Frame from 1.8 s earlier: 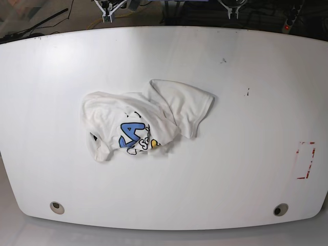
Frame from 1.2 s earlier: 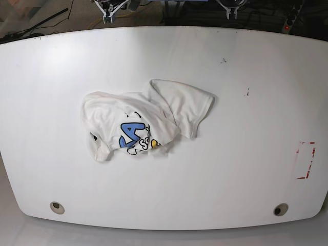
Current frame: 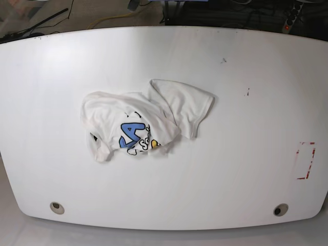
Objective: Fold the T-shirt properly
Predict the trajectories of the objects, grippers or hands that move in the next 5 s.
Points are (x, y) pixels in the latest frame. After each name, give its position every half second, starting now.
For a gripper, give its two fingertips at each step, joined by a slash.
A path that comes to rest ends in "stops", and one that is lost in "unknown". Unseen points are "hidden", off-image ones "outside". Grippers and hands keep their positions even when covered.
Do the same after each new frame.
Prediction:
robot's left gripper: outside outside (279, 17)/(252, 13) (277, 28)/(250, 27) (280, 31)/(248, 30) (280, 33)/(248, 32) (282, 38)/(250, 35) (282, 62)/(251, 61) (270, 91)/(239, 91) (235, 106)/(205, 101) (215, 110)/(187, 101)
robot's right gripper: outside outside (92, 17)/(85, 18) (88, 63)/(78, 64) (95, 100)/(76, 103) (86, 119)/(69, 120) (93, 119)/(78, 118) (93, 115)/(79, 113) (87, 113)/(86, 113) (83, 114)/(82, 114) (83, 107)/(82, 107)

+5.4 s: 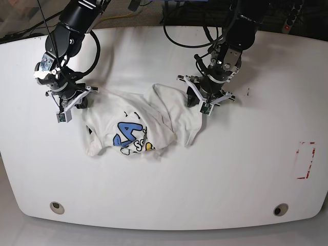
white printed T-shirt: (142, 120) (154, 122) (163, 138) (177, 177) (178, 183) (183, 165) (189, 135) (194, 130) stops
robot's left gripper: (202, 112)/(193, 109) (238, 130)/(237, 130) (259, 159)/(258, 159) (299, 198)/(298, 198) outside (315, 164)/(315, 164) (301, 100)/(301, 100) (304, 90)/(303, 90) stops
robot's right gripper: (83, 107)/(82, 107) (73, 119)/(72, 119) (74, 164)/(73, 164) (76, 217)/(75, 218) outside (59, 176)/(58, 176) (72, 116)/(71, 116) (84, 142)/(83, 142) (94, 126)/(77, 128) (108, 96)/(92, 99) (124, 104)/(110, 105)

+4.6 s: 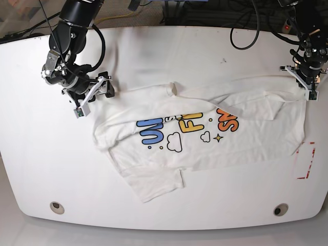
white printed T-shirt: (195, 131) (195, 131) (191, 127) (185, 125) stops
robot's left gripper: (304, 90)/(303, 90) (304, 90)/(303, 90) (300, 90)/(300, 90) (304, 78)/(292, 72) (311, 73)/(292, 62) (282, 95)/(264, 81) (264, 94)/(248, 79) (268, 102)/(252, 88) (269, 103)/(252, 89) (263, 98)/(258, 94) (275, 99)/(274, 99)
robot's right gripper: (112, 96)/(96, 99) (122, 103)/(114, 104) (109, 94)/(108, 94) (104, 82)/(103, 82) stops

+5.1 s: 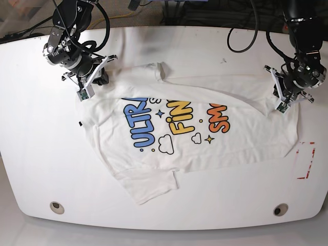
robot's left gripper: (276, 98)/(275, 98) (289, 82)/(289, 82) (313, 63)/(312, 63) (315, 58)/(308, 55) (309, 68)/(290, 63) (305, 53)/(289, 54) (291, 63)/(277, 64) (282, 61)/(280, 61) (282, 61)/(281, 61) (295, 61)/(294, 61) (310, 104)/(310, 104)
robot's right gripper: (105, 83)/(104, 83) (105, 83)/(104, 83) (104, 83)/(103, 83) (104, 82)/(104, 83) (105, 83)/(104, 83) (105, 83)/(104, 83) (105, 82)/(104, 83) (105, 82)/(104, 82) (105, 82)/(104, 82) (105, 77)/(104, 78) (100, 99)/(99, 99)

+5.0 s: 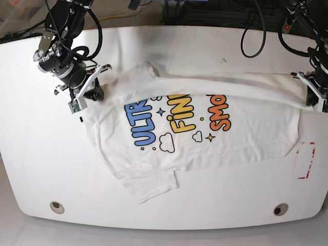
white printed T-shirt: (189, 125) (193, 145) (194, 176) (163, 207) (138, 197) (120, 179) (111, 149) (107, 129) (106, 126) stops
robot's left gripper: (310, 104)/(310, 104) (317, 144)/(316, 144) outside outside (314, 190)/(314, 190) (272, 149)/(260, 144) (235, 151)/(216, 140) (234, 148)/(205, 146) (239, 150)/(212, 148) (235, 153)/(209, 152) (217, 149)/(197, 146)
robot's right gripper: (100, 99)/(99, 99) (81, 150)/(80, 150) (63, 224)/(62, 224) outside (56, 182)/(55, 183) (74, 122)/(73, 122) (70, 72)/(70, 72) (68, 52)/(67, 53) (72, 54)/(71, 54) (75, 56)/(74, 56) (75, 55)/(74, 56)

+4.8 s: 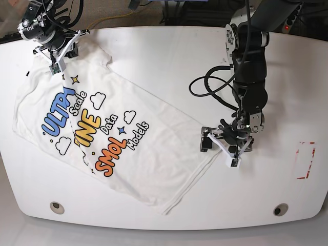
white printed T-shirt: (106, 126) (106, 126) (111, 125) (146, 118) (169, 122) (179, 153) (190, 186) (199, 210) (189, 175) (180, 139) (176, 122)
robot's left gripper: (228, 151)/(203, 149) (218, 145)/(199, 143) (218, 141)/(218, 141) (263, 114)/(263, 114) (279, 120)/(279, 120) (304, 178)/(304, 178) outside outside (326, 215)/(326, 214) (305, 125)/(304, 125) (291, 96)/(291, 95)
robot's right gripper: (75, 55)/(74, 56) (75, 56)/(74, 56) (74, 61)/(73, 61) (75, 62)/(74, 62) (79, 93)/(78, 93) (70, 164)/(69, 164) (64, 244)/(63, 244) outside (52, 189)/(51, 189) (69, 109)/(68, 110) (80, 78)/(79, 78)

